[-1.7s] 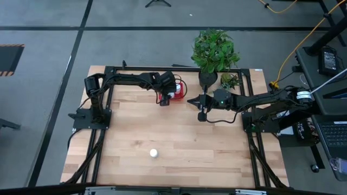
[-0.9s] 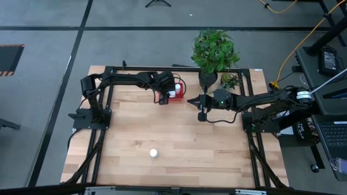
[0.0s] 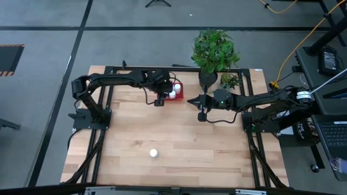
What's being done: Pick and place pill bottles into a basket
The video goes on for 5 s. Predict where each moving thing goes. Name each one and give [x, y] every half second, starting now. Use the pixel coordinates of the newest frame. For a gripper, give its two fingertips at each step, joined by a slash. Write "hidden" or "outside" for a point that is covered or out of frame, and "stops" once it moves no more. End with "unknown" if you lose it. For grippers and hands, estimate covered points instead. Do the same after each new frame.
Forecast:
robot's left gripper: [170, 93]/[170, 96] [157, 104]/[157, 104] [150, 121]/[150, 121] [148, 130]/[147, 130] [142, 137]/[141, 140] [145, 127]/[143, 134] [144, 132]/[142, 141] [144, 142]/[143, 150] [148, 147]/[148, 155] [151, 149]/[151, 157] [156, 150]/[154, 158]
robot's right gripper: [187, 102]/[187, 101] [188, 102]/[188, 102] [188, 103]/[188, 102] [188, 102]/[188, 102] [188, 102]/[188, 102] [188, 102]/[188, 102] [188, 103]/[188, 102] [188, 106]/[188, 105] [188, 110]/[188, 110] stops

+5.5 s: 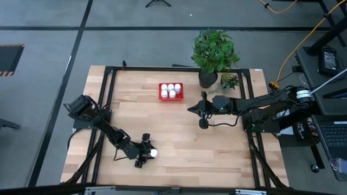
white pill bottle: [154, 153] [154, 154] [155, 148] [157, 132] [162, 117] [169, 113] [172, 112] stops
robot's left gripper: [157, 150]/[155, 158] [157, 151]/[156, 158] [157, 147]/[155, 153] [160, 131]/[159, 138] [166, 115]/[165, 121] [170, 112]/[169, 118] [175, 110]/[173, 116] stops
robot's right gripper: [188, 111]/[188, 110] [188, 111]/[188, 110] [188, 111]/[188, 110] [188, 111]/[188, 110] [185, 109]/[185, 108] [183, 114]/[183, 106] [177, 118]/[177, 109] [173, 117]/[174, 107] stops

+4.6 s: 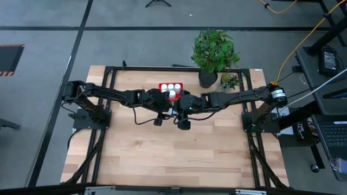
white pill bottle: [172, 112] [172, 112] [174, 109] [176, 105] [178, 93] [179, 92] [178, 91] [177, 93] stops
robot's left gripper: [176, 110]/[174, 116] [176, 110]/[174, 116] [172, 109]/[170, 117] [160, 106]/[160, 108] [155, 110]/[155, 110] stops
robot's right gripper: [173, 115]/[173, 108] [173, 114]/[173, 109] [174, 114]/[174, 108] [174, 107]/[175, 102] [176, 96]/[178, 91] [177, 94]/[179, 89] [178, 93]/[180, 88] [176, 95]/[178, 90] stops

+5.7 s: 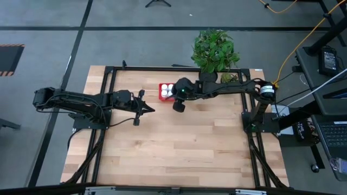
robot's left gripper: [155, 111]/[155, 111] [153, 109]/[153, 109] [144, 108]/[144, 108] [139, 105]/[139, 105] stops
robot's right gripper: [173, 96]/[174, 95] [172, 106]/[172, 106] [188, 110]/[188, 110] [208, 107]/[208, 107] [218, 106]/[218, 106] stops

